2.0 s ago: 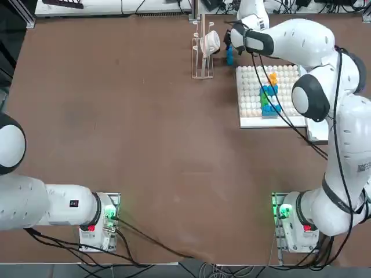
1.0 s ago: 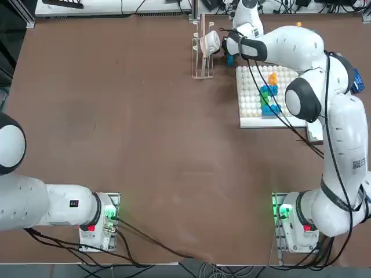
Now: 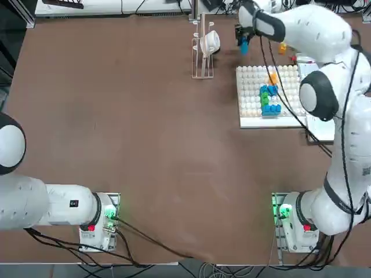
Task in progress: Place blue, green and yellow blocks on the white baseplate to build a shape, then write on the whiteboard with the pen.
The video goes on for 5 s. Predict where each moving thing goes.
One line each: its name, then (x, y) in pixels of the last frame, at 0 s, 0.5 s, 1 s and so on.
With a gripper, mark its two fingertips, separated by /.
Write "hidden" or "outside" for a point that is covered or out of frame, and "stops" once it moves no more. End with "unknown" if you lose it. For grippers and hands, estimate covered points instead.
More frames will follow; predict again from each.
blue block: (244, 45) (256, 45) (265, 49) (268, 57) (268, 63) (268, 69) stops
right gripper: (239, 45)/(248, 44) (254, 47)/(258, 42) (264, 54)/(266, 46) (268, 63)/(270, 55) (269, 69)/(270, 61) (270, 75)/(270, 67) stops

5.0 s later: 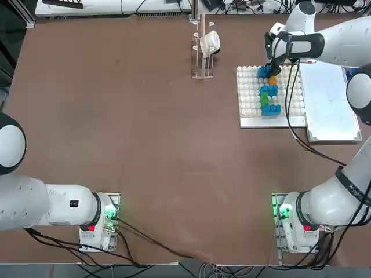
right gripper: (268, 77)/(268, 69) (267, 78)/(268, 69) (267, 78)/(268, 69) (267, 78)/(268, 69) (267, 78)/(268, 69) (268, 79)/(268, 69) (268, 79)/(268, 69) (268, 77)/(268, 69) (267, 75)/(267, 68) (267, 70)/(267, 66) (271, 60)/(271, 57)

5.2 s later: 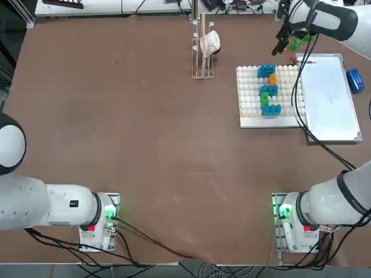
right gripper: (274, 55)/(273, 52) (284, 54)/(283, 51) (294, 53)/(293, 50) (304, 52)/(303, 49) (307, 57)/(306, 53) (308, 63)/(307, 52) (307, 65)/(306, 48) (305, 63)/(304, 47) (303, 64)/(302, 48) (302, 65)/(301, 49) (301, 66)/(300, 51)

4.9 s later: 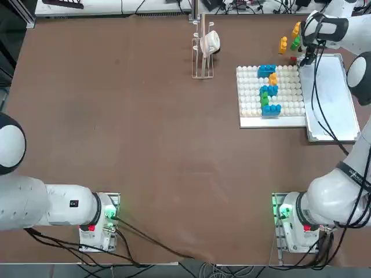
red and white marker pen: (303, 60) (303, 60) (303, 59) (303, 59) (307, 54) (311, 49) (318, 61) (319, 67) (322, 73) (325, 80) (326, 84)
right gripper: (301, 66)/(300, 50) (300, 67)/(299, 52) (299, 63)/(299, 56) (298, 63)/(299, 56) (303, 58)/(303, 51) (309, 54)/(308, 46) (317, 65)/(317, 57) (318, 71)/(317, 63) (321, 78)/(321, 70) (324, 84)/(324, 76) (326, 88)/(326, 80)

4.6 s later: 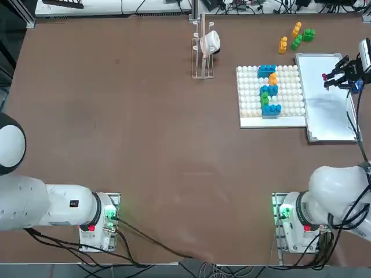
red and white marker pen: (326, 82) (327, 85) (328, 88) (325, 87) (320, 83) (314, 80) (309, 73) (310, 69) (315, 69) (320, 69) (323, 81)
right gripper: (325, 86)/(325, 78) (326, 88)/(326, 81) (327, 91)/(327, 84) (324, 91)/(325, 84) (319, 87)/(319, 80) (314, 84)/(314, 76) (307, 76)/(308, 69) (308, 72)/(309, 65) (313, 72)/(314, 65) (318, 72)/(319, 65) (321, 84)/(322, 77)

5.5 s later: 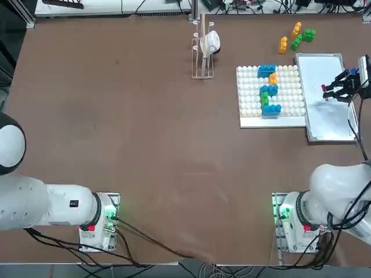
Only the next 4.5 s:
red and white marker pen: (325, 93) (321, 91) (316, 88) (314, 86) (315, 84) (316, 83) (316, 83) (316, 80) (315, 75) (314, 72)
right gripper: (323, 96)/(325, 89) (319, 94)/(320, 87) (315, 92)/(316, 84) (313, 90)/(314, 82) (313, 87)/(314, 80) (314, 87)/(314, 79) (315, 86)/(315, 78) (314, 82)/(314, 75) (313, 78)/(313, 70) (311, 74)/(311, 67)

